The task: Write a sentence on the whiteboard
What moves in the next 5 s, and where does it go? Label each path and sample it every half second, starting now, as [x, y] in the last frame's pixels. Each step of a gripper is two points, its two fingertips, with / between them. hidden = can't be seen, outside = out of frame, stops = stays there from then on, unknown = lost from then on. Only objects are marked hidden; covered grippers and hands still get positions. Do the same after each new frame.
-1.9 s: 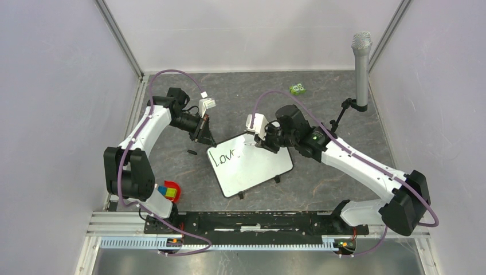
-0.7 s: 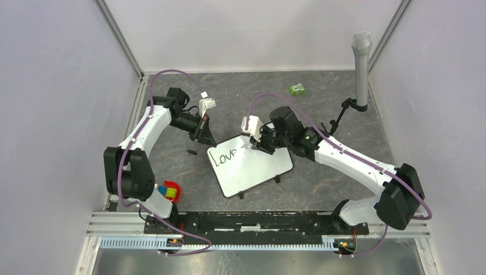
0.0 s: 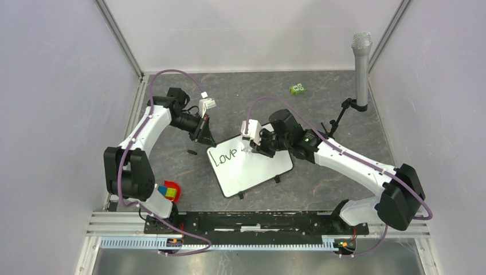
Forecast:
whiteboard marker: [253, 151] [254, 153] [252, 147] [254, 144] [257, 143] [255, 145] [256, 148] [259, 148] [260, 151] [258, 154] [256, 164]
robot's right gripper: [253, 149]/[253, 147] [255, 151]/[256, 149] [251, 144]/[252, 142] [251, 144]/[251, 142] [257, 142]/[258, 140] [256, 143]/[256, 141] [256, 146]/[256, 144] [261, 145]/[262, 144] [262, 148]/[263, 146] [259, 153]/[259, 151] [257, 159]/[257, 157]

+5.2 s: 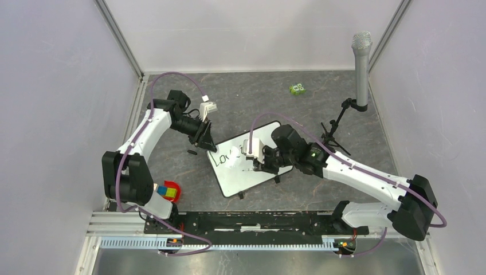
whiteboard marker: [254, 169] [246, 175] [241, 179] [239, 182] [240, 183] [242, 180] [240, 179] [241, 180] [242, 183] stops
robot's right gripper: [254, 168]/[254, 167] [244, 174]/[244, 172] [241, 179]/[241, 178] [239, 179]/[239, 177] [242, 179]/[242, 177] [245, 175]/[245, 173] [242, 174]/[242, 173] [242, 178]/[242, 176] [246, 180]/[246, 178] [249, 178]/[249, 177] [248, 175]/[248, 173]

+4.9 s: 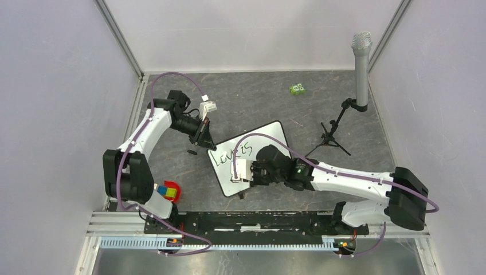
whiteboard marker: [245, 181] [245, 181] [245, 180] [248, 175] [250, 177] [252, 179] [254, 175] [253, 174] [253, 176] [254, 168] [255, 166]
robot's right gripper: [248, 176]/[248, 174] [247, 175]/[247, 173] [248, 179]/[248, 177] [247, 170]/[247, 169] [251, 174]/[251, 172] [254, 177]/[254, 175] [255, 172]/[255, 170] [252, 170]/[252, 169] [254, 174]/[254, 173] [254, 164]/[254, 162] [254, 163]/[254, 162]

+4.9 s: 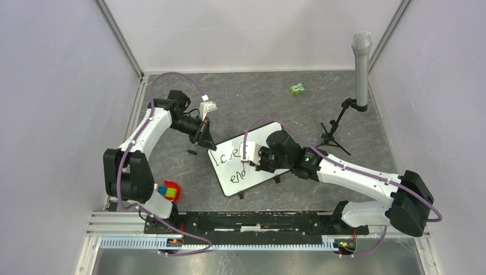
robot's right gripper: [254, 162]/[254, 161] [256, 174]/[257, 172] [257, 174]/[257, 172] [258, 174]/[258, 172] [261, 170]/[261, 168] [258, 164]/[258, 162] [259, 168]/[259, 167] [262, 171]/[262, 170] [261, 169]/[261, 167] [264, 165]/[265, 163] [264, 164]/[264, 162]

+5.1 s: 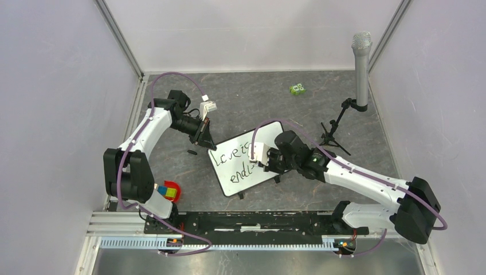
whiteboard marker: [263, 165] [263, 166] [264, 168] [266, 166] [266, 163] [266, 163] [268, 165] [269, 167] [269, 165] [272, 157] [271, 158]
robot's right gripper: [263, 164]/[263, 163] [262, 167]/[262, 165] [266, 167]/[266, 166] [267, 165]/[267, 163] [268, 162]/[268, 161] [266, 163]/[267, 161] [269, 165]/[269, 163] [269, 168]/[270, 166] [268, 166]/[269, 165] [273, 159]/[273, 157] [271, 160]/[271, 159]

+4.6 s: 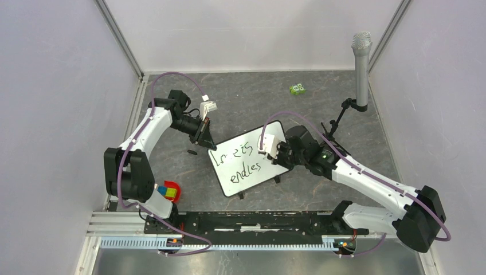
whiteboard marker: [271, 157] [271, 159] [271, 161] [272, 163] [274, 162] [274, 161] [273, 158] [269, 153] [262, 150] stops
robot's left gripper: [216, 148]/[216, 148] [217, 148]/[217, 148] [217, 148]/[217, 148] [217, 148]/[217, 148] [217, 148]/[217, 148] [217, 148]/[217, 148] [216, 148]/[217, 148] [191, 120]/[197, 126] [181, 135]/[184, 146] [189, 144]/[188, 154] [192, 148]/[192, 150]
robot's right gripper: [273, 159]/[273, 157] [271, 161]/[271, 159] [274, 162]/[274, 160] [274, 167]/[275, 165] [275, 165]/[276, 164] [278, 162]/[279, 161] [277, 160]/[278, 158] [266, 151]/[266, 150] [258, 149]/[258, 147] stops

